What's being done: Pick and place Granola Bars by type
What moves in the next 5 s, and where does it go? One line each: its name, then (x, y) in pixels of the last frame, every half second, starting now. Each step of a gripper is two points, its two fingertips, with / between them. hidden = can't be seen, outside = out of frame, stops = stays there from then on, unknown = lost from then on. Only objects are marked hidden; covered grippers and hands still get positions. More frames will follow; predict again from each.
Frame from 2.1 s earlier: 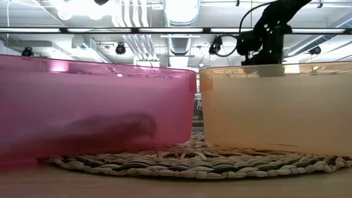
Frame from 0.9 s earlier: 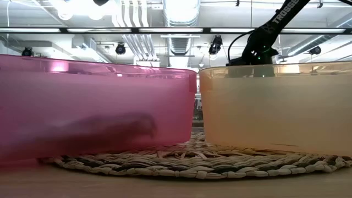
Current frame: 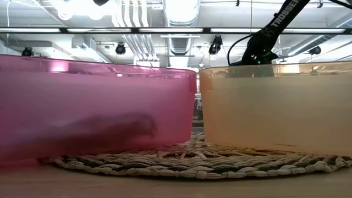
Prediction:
granola bar in red printed wrapper: hidden hidden hidden hidden hidden (169, 2) (138, 6) (134, 12) (134, 16) (134, 22) hidden
robot's right gripper: (272, 126)/(273, 126) (275, 125)/(275, 125) (265, 93)/(266, 94) (247, 38)/(247, 40) outside/(207, 3) outside (123, 1)/(126, 8) (123, 9)/(126, 15) (123, 10)/(126, 16) (121, 7)/(131, 26) (125, 1)/(132, 17)

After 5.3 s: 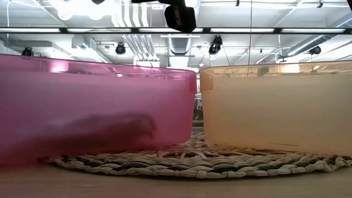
robot's left gripper: outside outside outside outside outside (110, 21)/(112, 16) (101, 50)/(105, 48) (93, 69)/(100, 67) (76, 88)/(74, 85) (75, 102)/(71, 101) (80, 111)/(74, 111)

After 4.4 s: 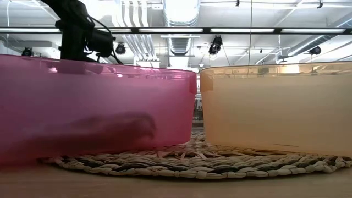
robot's left gripper: (71, 100)/(67, 99) (80, 109)/(74, 109) (83, 113)/(78, 114) (84, 124)/(77, 125) (88, 125)/(83, 127) (87, 124)/(85, 125) (89, 115)/(87, 115) (90, 114)/(89, 114) (94, 110)/(92, 109) (96, 111)/(88, 108) (96, 116)/(88, 114)

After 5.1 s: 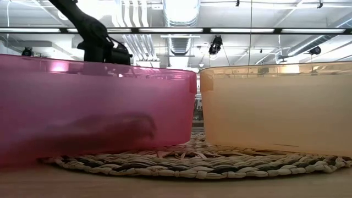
granola bar in red and white wrapper: hidden hidden hidden hidden hidden hidden hidden (90, 38) (57, 9) (61, 48) (63, 71)
robot's left gripper: (96, 117)/(88, 116) (91, 125)/(82, 125) (87, 128)/(81, 129) (84, 129)/(82, 129) (83, 127)/(81, 127) (90, 117)/(88, 117) (98, 89)/(96, 88) (116, 28)/(115, 23) outside (89, 13)/(88, 4) (67, 56)/(65, 49)

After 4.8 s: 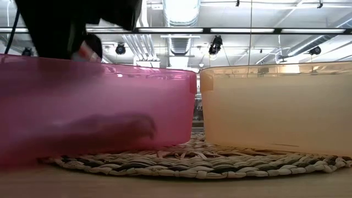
robot's left gripper: (69, 48)/(66, 41) (69, 60)/(63, 43) (73, 58)/(63, 38) outside outside outside outside stops
robot's right gripper: outside outside outside outside outside outside (241, 30)/(241, 30) (253, 68)/(253, 68) (254, 98)/(261, 99) (243, 99)/(260, 105) (235, 106)/(252, 111)

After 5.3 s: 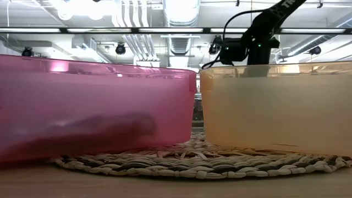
granola bar in brownish wrapper: hidden hidden hidden hidden hidden hidden (215, 47) (200, 49) hidden hidden hidden
robot's right gripper: (240, 116)/(258, 119) (244, 127)/(261, 126) (252, 131)/(265, 130) (255, 131)/(262, 130) (254, 126)/(259, 126) (243, 95)/(247, 96) (210, 51)/(213, 54) (194, 47)/(196, 50) (185, 61)/(186, 63) (189, 68)/(189, 70) (191, 69)/(192, 73)

